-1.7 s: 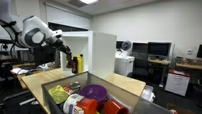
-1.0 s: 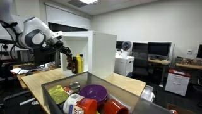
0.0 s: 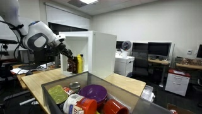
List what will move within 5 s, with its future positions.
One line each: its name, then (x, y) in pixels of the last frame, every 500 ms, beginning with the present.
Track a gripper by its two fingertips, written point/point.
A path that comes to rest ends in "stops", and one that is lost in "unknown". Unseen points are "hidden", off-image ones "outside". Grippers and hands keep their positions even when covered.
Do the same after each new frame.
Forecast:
brown honey bear bottle: (71, 65) (71, 65) (71, 66) (71, 66) (72, 67) (70, 68) (62, 76) (57, 81) stops
gripper: (72, 58)/(69, 57) (73, 58)/(70, 57) (73, 58)/(70, 58) (73, 59)/(70, 59) (73, 60)/(70, 60) (74, 60)/(70, 60) (75, 60)/(69, 59) (73, 64)/(67, 63) (68, 71)/(65, 70) (68, 72)/(67, 72) (70, 70)/(70, 70)

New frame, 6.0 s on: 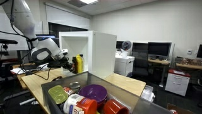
gripper: (72, 71)/(71, 71) (72, 71)/(72, 71) (72, 72)/(72, 72) (73, 71)/(73, 71) (73, 71)/(73, 71) (73, 71)/(73, 71) (74, 72)/(74, 72) (76, 73)/(76, 73) (75, 73)/(75, 74) (72, 74)/(72, 74) (69, 74)/(68, 74)

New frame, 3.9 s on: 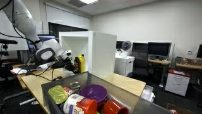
gripper: (76, 73)/(75, 73) (73, 75)/(73, 75) (69, 74)/(69, 74) (65, 73)/(64, 73) (54, 70)/(54, 70) (47, 70)/(46, 69) (45, 70)/(37, 68) (45, 75)/(35, 71) (47, 81)/(39, 76) (47, 83)/(40, 79) (46, 86)/(39, 80)

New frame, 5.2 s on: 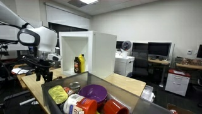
brown honey bear bottle: (57, 81) (57, 81) (57, 81) (57, 81) (57, 81) (56, 81) (53, 80) (47, 81) (43, 82) stops
gripper: (45, 87)/(38, 81) (45, 90)/(38, 84) (45, 94)/(38, 88) (48, 94)/(40, 89) (48, 94)/(40, 90) (48, 94)/(43, 91) (46, 91)/(41, 89) (44, 85)/(38, 84) (41, 84)/(34, 83) (41, 82)/(33, 83) (43, 78)/(35, 79)

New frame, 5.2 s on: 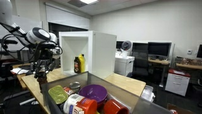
gripper: (44, 77)/(36, 78) (47, 77)/(36, 78) (51, 76)/(37, 76) (51, 73)/(40, 70) (51, 67)/(42, 63) (41, 65)/(34, 58) (36, 66)/(29, 57) (39, 68)/(32, 60) (40, 71)/(33, 63) (38, 72)/(31, 64) (36, 70)/(30, 61)

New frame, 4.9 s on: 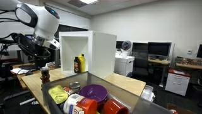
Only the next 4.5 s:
brown honey bear bottle: (45, 80) (45, 80) (45, 80) (45, 80) (45, 80) (45, 80) (46, 80) (46, 79) (46, 78) (48, 76)
gripper: (36, 70)/(30, 61) (34, 76)/(27, 65) (35, 76)/(28, 65) (44, 78)/(36, 69) (45, 77)/(36, 69) (48, 78)/(39, 70) (48, 78)/(41, 72) (48, 78)/(42, 73) (49, 76)/(44, 72) (52, 73)/(47, 70)

